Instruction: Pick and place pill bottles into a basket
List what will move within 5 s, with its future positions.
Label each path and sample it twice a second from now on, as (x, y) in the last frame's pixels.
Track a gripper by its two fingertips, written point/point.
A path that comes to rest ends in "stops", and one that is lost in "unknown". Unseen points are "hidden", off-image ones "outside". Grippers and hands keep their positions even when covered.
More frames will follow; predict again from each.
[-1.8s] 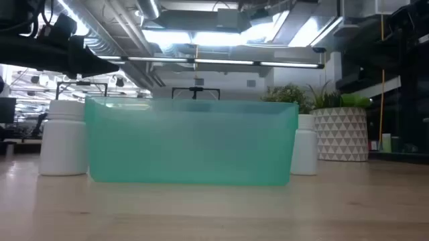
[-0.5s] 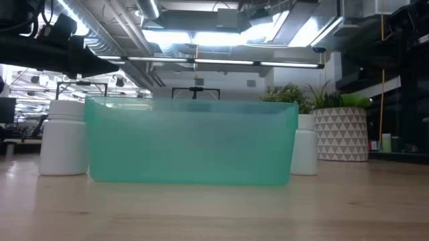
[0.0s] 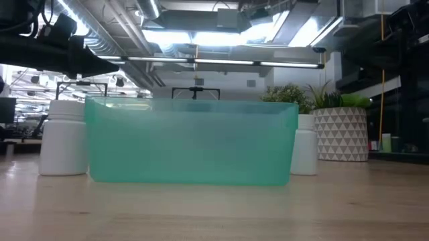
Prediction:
robot's left gripper: (118, 69)/(118, 69) (118, 69)/(118, 69) (118, 69)/(118, 69) (118, 69)/(118, 69) (118, 69)/(118, 69) (118, 69)/(118, 69) (119, 69)/(119, 69) (120, 63)/(120, 63) (119, 57)/(119, 57) (121, 63)/(121, 63) (125, 69)/(124, 68)
robot's right gripper: (346, 53)/(344, 54) (346, 53)/(344, 54) (346, 53)/(344, 54) (346, 53)/(344, 54) (346, 53)/(344, 54) (346, 53)/(344, 54) (346, 53)/(344, 54) (344, 53)/(343, 54) (344, 43)/(343, 44) (339, 45)/(338, 46) (338, 47)/(337, 48)

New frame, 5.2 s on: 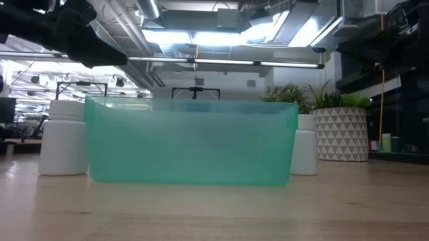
robot's left gripper: (127, 63)/(125, 60) (126, 54)/(124, 45) (117, 67)/(118, 59) (107, 94)/(110, 91) (97, 109)/(99, 111) (94, 114)/(103, 114) (90, 124)/(102, 126) (100, 123)/(111, 125) (99, 126)/(110, 129) stops

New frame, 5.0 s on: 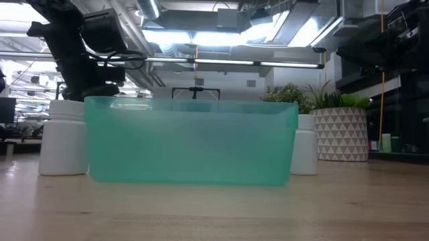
white pill bottle: hidden hidden hidden (121, 101) (125, 81) (156, 75) (170, 86) hidden hidden hidden hidden
robot's left gripper: (101, 128)/(110, 131) (103, 129)/(108, 131) (113, 120)/(116, 120) (118, 88)/(117, 85) (129, 73)/(125, 70) (159, 68)/(154, 65) (174, 80)/(169, 77) (180, 103)/(175, 103) (180, 117)/(177, 118) (179, 122)/(176, 123) (179, 122)/(176, 123)

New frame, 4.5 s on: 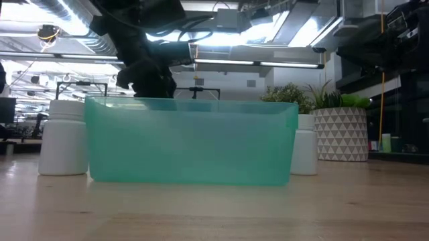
robot's left gripper: (179, 122)/(176, 123) (179, 122)/(176, 123) (179, 122)/(176, 123) (180, 119)/(177, 122) (177, 98)/(174, 99) (156, 71)/(151, 69) (134, 77)/(134, 77) (136, 66)/(136, 66) stops
robot's right gripper: (338, 51)/(337, 52) (338, 51)/(337, 52) (338, 51)/(337, 52) (338, 51)/(337, 52) (338, 51)/(337, 52) (338, 55)/(337, 56) (338, 55)/(337, 56) (333, 56)/(333, 56) (321, 65)/(321, 65) (321, 85)/(320, 85) (325, 94)/(319, 98)

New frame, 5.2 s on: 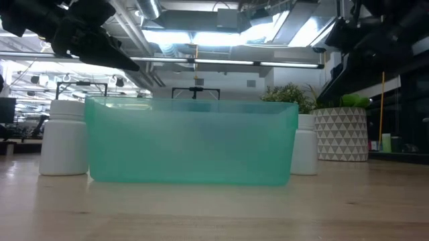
white pill bottle: hidden hidden hidden hidden hidden hidden hidden (286, 90) (266, 88) (246, 85) (225, 83)
robot's right gripper: (323, 100)/(317, 103) (316, 118)/(315, 119) (305, 126)/(308, 126) (293, 133)/(297, 133) (292, 136)/(296, 134) (293, 135)/(294, 134) (288, 118)/(287, 118) (288, 77)/(285, 81) (271, 61)/(266, 64) (242, 69)/(237, 71) (228, 70)/(223, 72)

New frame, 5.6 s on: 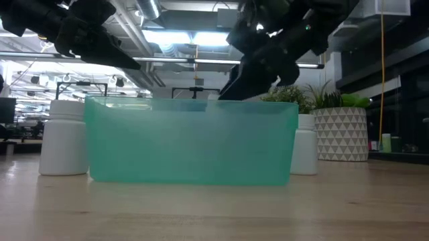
robot's right gripper: (217, 104)/(213, 104) (215, 120)/(212, 118) (215, 124)/(212, 121) (215, 124)/(212, 121) (215, 125)/(213, 121) (215, 125)/(213, 122) (217, 126)/(215, 123) (217, 127)/(215, 124) (215, 124)/(212, 120) (217, 90)/(214, 88) (245, 65)/(239, 66)

